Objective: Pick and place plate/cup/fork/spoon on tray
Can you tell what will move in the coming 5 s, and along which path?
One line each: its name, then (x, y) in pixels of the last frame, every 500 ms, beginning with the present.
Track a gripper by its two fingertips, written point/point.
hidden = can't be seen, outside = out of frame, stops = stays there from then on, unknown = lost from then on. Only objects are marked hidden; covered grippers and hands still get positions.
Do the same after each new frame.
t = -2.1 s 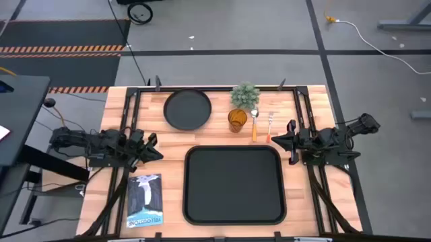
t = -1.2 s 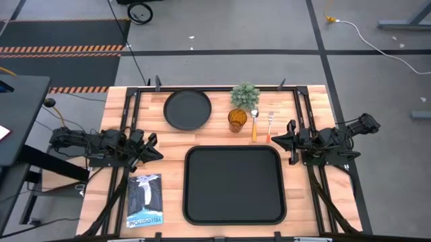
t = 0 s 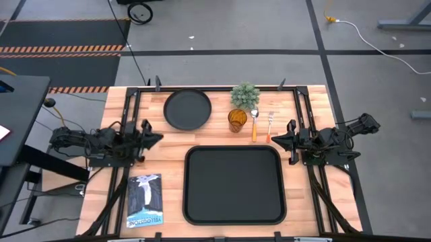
robot's left gripper: (163, 134)/(163, 135) (161, 125)/(161, 125) (171, 120)/(171, 120) (182, 116)/(183, 116) (206, 108)/(207, 111) (220, 108)/(222, 111) (228, 111)/(231, 114) (227, 104)/(230, 108) (228, 109)/(232, 112) stops
robot's right gripper: (272, 139)/(272, 138) (278, 133)/(277, 132) (280, 119)/(281, 118) (274, 119)/(274, 118) (273, 108)/(273, 108) (268, 110)/(268, 110) (267, 112)/(267, 112) (266, 110)/(266, 110) (265, 110)/(266, 110) (263, 112)/(264, 112) (261, 113)/(262, 113)

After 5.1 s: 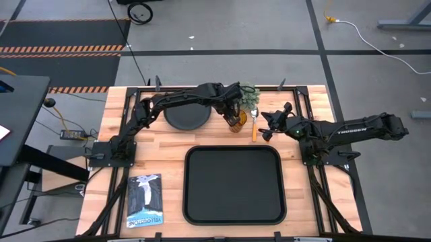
amber cup: (237, 120) (236, 120) (235, 120) (235, 121) (235, 122) (244, 134) (253, 150) (251, 156) stops
robot's left gripper: (229, 112)/(232, 115) (228, 112)/(231, 116) (228, 114)/(231, 118) (229, 116)/(231, 117) (233, 119)/(233, 119) (242, 127)/(243, 127) (254, 142)/(254, 143) (250, 148)/(250, 148) (249, 146)/(249, 147) (250, 145)/(252, 150) (247, 143)/(248, 150)
robot's right gripper: (261, 113)/(261, 113) (261, 113)/(261, 113) (261, 113)/(261, 113) (261, 113)/(261, 113) (262, 113)/(262, 113) (271, 105)/(272, 105) (274, 102)/(275, 102) (273, 104)/(273, 104) stops

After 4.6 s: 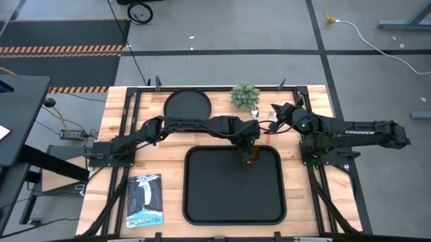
amber cup: (250, 155) (250, 155) (250, 155) (253, 155) (259, 155) (264, 155) stops
robot's left gripper: (250, 145)/(252, 150) (243, 143)/(244, 151) (234, 153)/(234, 159) (242, 157)/(243, 163) (248, 156)/(249, 163) (254, 156)/(255, 162) (254, 156)/(255, 162) (241, 132)/(241, 138) (233, 130)/(234, 135) (226, 135)/(227, 141) (217, 135)/(218, 141)
robot's right gripper: (272, 105)/(272, 105) (272, 105)/(272, 105) (271, 106)/(271, 105) (271, 106)/(271, 105) (271, 106)/(271, 105) (271, 105)/(271, 105) (270, 106)/(271, 105) (272, 99)/(272, 98) (263, 103)/(264, 103) (253, 108)/(253, 108) (240, 101)/(241, 101)

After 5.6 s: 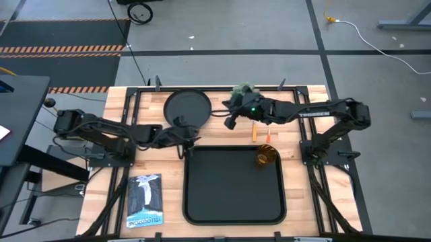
robot's left gripper: (200, 133)/(202, 138) (191, 131)/(193, 135) (184, 129)/(186, 134) (178, 124)/(180, 128) (178, 124)/(180, 127) (177, 124)/(179, 126) (169, 109)/(172, 112) (173, 116)/(176, 118) (169, 113)/(172, 115) (171, 116)/(174, 118) (168, 113)/(171, 114)
robot's right gripper: (222, 103)/(222, 103) (216, 112)/(217, 111) (212, 111)/(212, 111) (208, 115)/(209, 113) (207, 131)/(209, 127) (212, 130)/(213, 126) (211, 117)/(212, 113) (211, 121)/(212, 117) (211, 119)/(213, 116) (209, 115)/(211, 111) (210, 113)/(211, 109)

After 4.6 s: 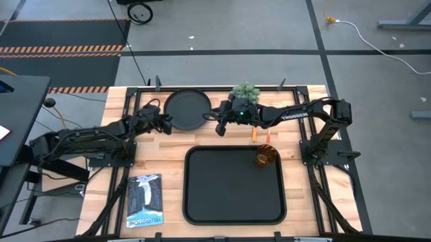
round black plate: (187, 109) (187, 109) (187, 109) (187, 109) (186, 110) (186, 116) (185, 122) (187, 121) (192, 121) (198, 138) (205, 160)
robot's left gripper: (170, 115)/(173, 117) (167, 113)/(170, 114) (164, 110)/(169, 112) (164, 112)/(169, 113) (163, 114)/(167, 115) (164, 114)/(166, 115) (166, 113)/(166, 113) (169, 110)/(169, 110) (175, 101)/(175, 101) (185, 116)/(185, 116) (195, 140)/(195, 140)
robot's right gripper: (209, 114)/(211, 111) (210, 112)/(211, 109) (209, 114)/(211, 110) (209, 116)/(210, 112) (209, 116)/(210, 112) (209, 117)/(210, 113) (208, 117)/(210, 113) (209, 117)/(210, 113) (214, 115)/(216, 111) (221, 107)/(223, 103) (222, 118)/(223, 114)

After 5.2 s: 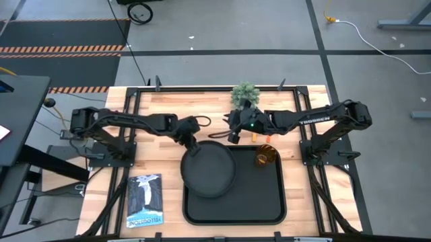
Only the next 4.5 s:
round black plate: (208, 169) (219, 176) (230, 184) (235, 188) (239, 190) stops
robot's left gripper: (198, 144)/(198, 145) (213, 152)/(213, 152) (224, 157)/(224, 157) (229, 161)/(229, 161) (232, 165)/(233, 166) (226, 161)/(228, 167) (227, 157)/(227, 163) (218, 158)/(218, 164) (208, 149)/(208, 155) (194, 133)/(196, 139)
robot's right gripper: (224, 120)/(225, 116) (230, 125)/(231, 121) (237, 128)/(239, 125) (237, 129)/(238, 126) (236, 129)/(238, 126) (236, 130)/(237, 126) (235, 130)/(237, 127) (236, 128)/(237, 125) (236, 120)/(238, 117) (238, 114)/(241, 112)

